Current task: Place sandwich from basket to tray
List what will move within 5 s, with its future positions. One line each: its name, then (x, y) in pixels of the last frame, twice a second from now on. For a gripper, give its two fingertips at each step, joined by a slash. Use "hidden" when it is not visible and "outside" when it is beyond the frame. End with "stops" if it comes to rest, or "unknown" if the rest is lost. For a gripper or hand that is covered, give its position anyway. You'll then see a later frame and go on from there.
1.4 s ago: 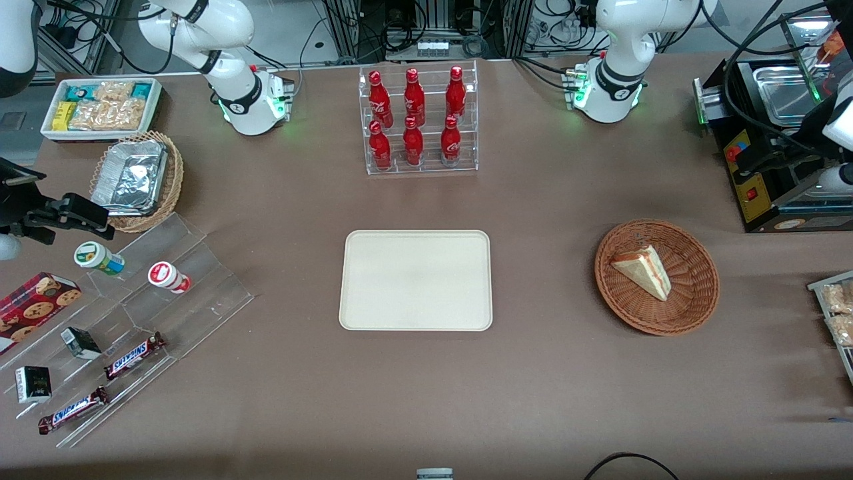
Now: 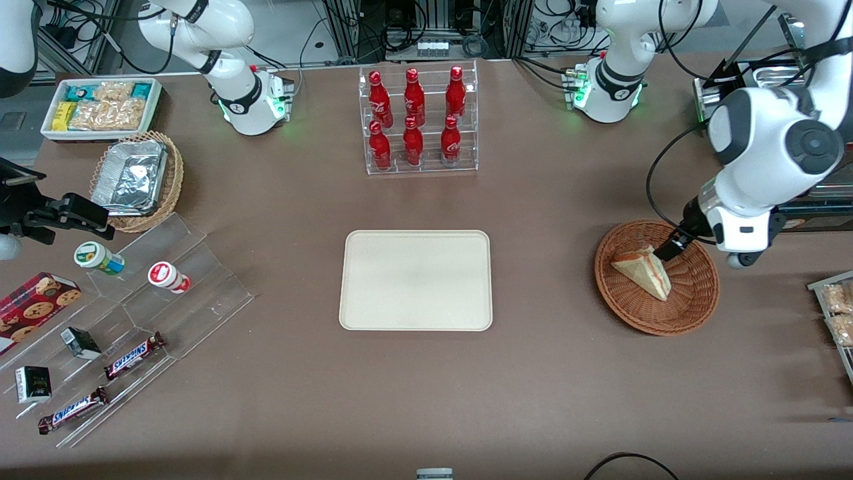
triangular sandwich: (644, 272) (644, 272) (644, 272) (645, 266) (646, 257) (648, 247) (550, 254) (486, 270) (467, 282) stops
gripper: (659, 255)/(683, 227) (647, 260)/(669, 234) (639, 267)/(659, 241) (637, 269)/(653, 247) (652, 261)/(657, 256) (641, 227)/(648, 222) (537, 225)/(546, 223) (479, 242)/(485, 242) (467, 262)/(472, 262) (458, 271)/(471, 272) (455, 271)/(493, 270)

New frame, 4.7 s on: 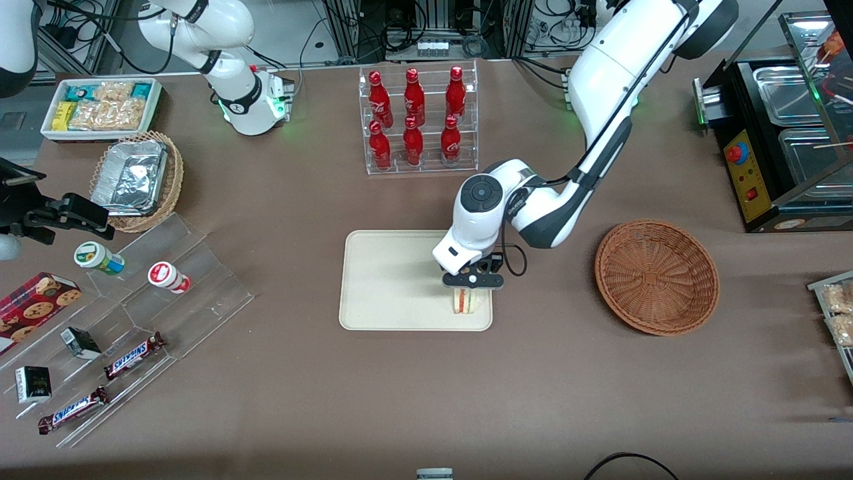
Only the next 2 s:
gripper: (455, 274)/(479, 274) (461, 259)/(502, 255) (524, 228)/(571, 215) (587, 218)/(635, 202) (679, 203)/(729, 189)

